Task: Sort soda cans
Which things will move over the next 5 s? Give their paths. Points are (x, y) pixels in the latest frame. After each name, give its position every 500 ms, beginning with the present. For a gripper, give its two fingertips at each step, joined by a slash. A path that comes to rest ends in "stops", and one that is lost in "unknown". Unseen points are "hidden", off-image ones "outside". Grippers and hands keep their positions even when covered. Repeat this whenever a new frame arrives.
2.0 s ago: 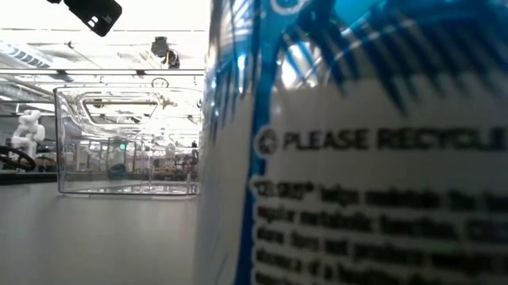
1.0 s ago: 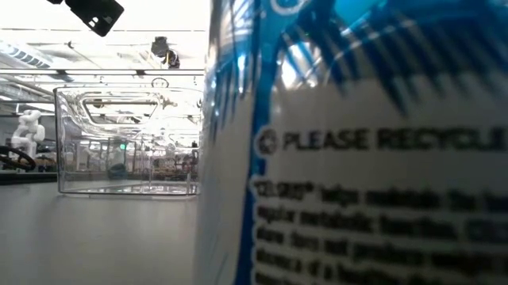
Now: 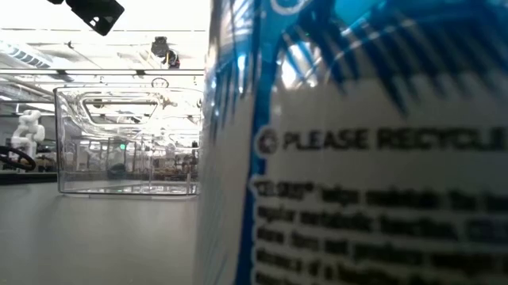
robot's left gripper: (121, 9)/outside (121, 9)/outside (121, 9)/outside (121, 9)/outside (126, 12)/(116, 2) (126, 12)/(116, 2) (126, 12)/(116, 2) (126, 10)/outside (133, 14)/(127, 5) (138, 17)/(133, 8) (137, 18)/(133, 9)
robot's right gripper: outside outside outside outside outside outside outside outside/(362, 9) (314, 51)/(317, 63) (295, 98)/(297, 103) (302, 118)/(303, 122)

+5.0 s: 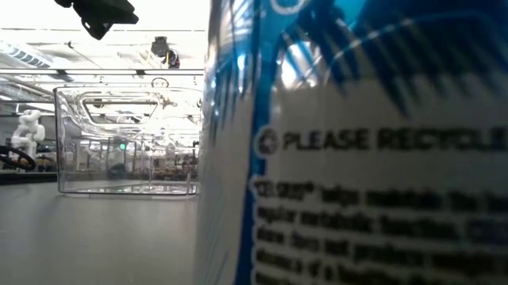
robot's right gripper: (302, 118)/(303, 122) (309, 135)/(310, 139) (304, 136)/(306, 140) (303, 125)/(306, 130) (307, 124)/(309, 129) (307, 120)/(309, 126) (318, 81)/(326, 94) (378, 10)/(388, 37) (486, 8)/(496, 37) outside outside

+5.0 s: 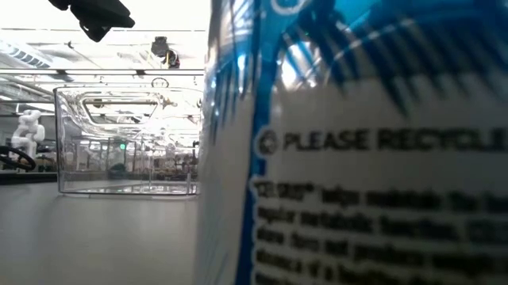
robot's right gripper: outside outside outside outside outside outside outside outside (401, 1)/(403, 20) (405, 78)/(408, 85) (407, 106)/(409, 112)

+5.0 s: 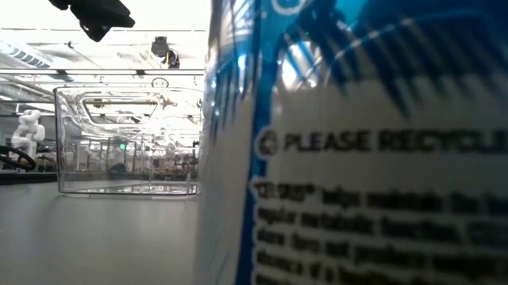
robot's left gripper: (133, 22)/(128, 13) (134, 22)/(128, 12) (134, 21)/(128, 12) (134, 22)/(129, 12) (134, 21)/(128, 12) (134, 21)/(129, 12) (134, 21)/(129, 11) (134, 21)/(129, 11) (130, 0)/outside outside outside
robot's right gripper: (407, 106)/(409, 112) (400, 112)/(403, 118) (393, 111)/(399, 118) (394, 111)/(402, 118) (414, 111)/(419, 117) (421, 85)/(428, 91) (437, 22)/(449, 43) outside/(438, 23) (485, 25)/(486, 55) (482, 49)/(487, 71) (456, 49)/(465, 69)

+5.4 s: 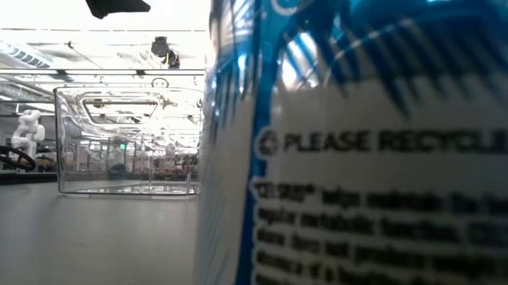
robot's left gripper: (150, 5)/outside (148, 2)/outside outside (28, 13)/outside outside outside outside outside outside outside outside
robot's right gripper: (455, 47)/(465, 69) (468, 48)/(466, 69) (474, 48)/(458, 67) (458, 48)/(440, 63) (450, 47)/(435, 61) (451, 46)/(434, 61) (450, 41)/(433, 59) (449, 39)/(432, 58) (456, 39)/(437, 59) stops

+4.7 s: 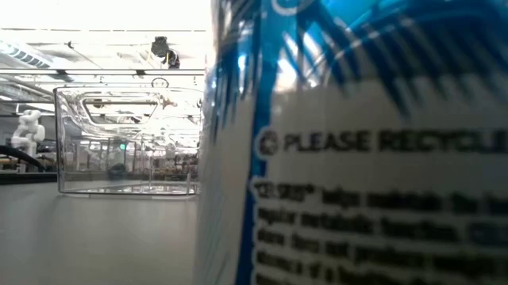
orange and white soda can: hidden hidden hidden hidden hidden (19, 33) (105, 42) (171, 43) hidden hidden hidden
robot's left gripper: outside outside outside outside outside outside (87, 39)/(102, 16) (187, 41)/(198, 21) (232, 65)/(237, 52) (244, 89)/(250, 81) (252, 124)/(256, 121)
robot's right gripper: (456, 39)/(437, 59) (456, 39)/(437, 59) (456, 39)/(437, 59) (456, 39)/(437, 59) (454, 39)/(436, 59) (443, 38)/(433, 58) (433, 33)/(428, 56) (426, 29)/(430, 56) (422, 26)/(431, 55) (416, 25)/(427, 54) (411, 24)/(422, 53)

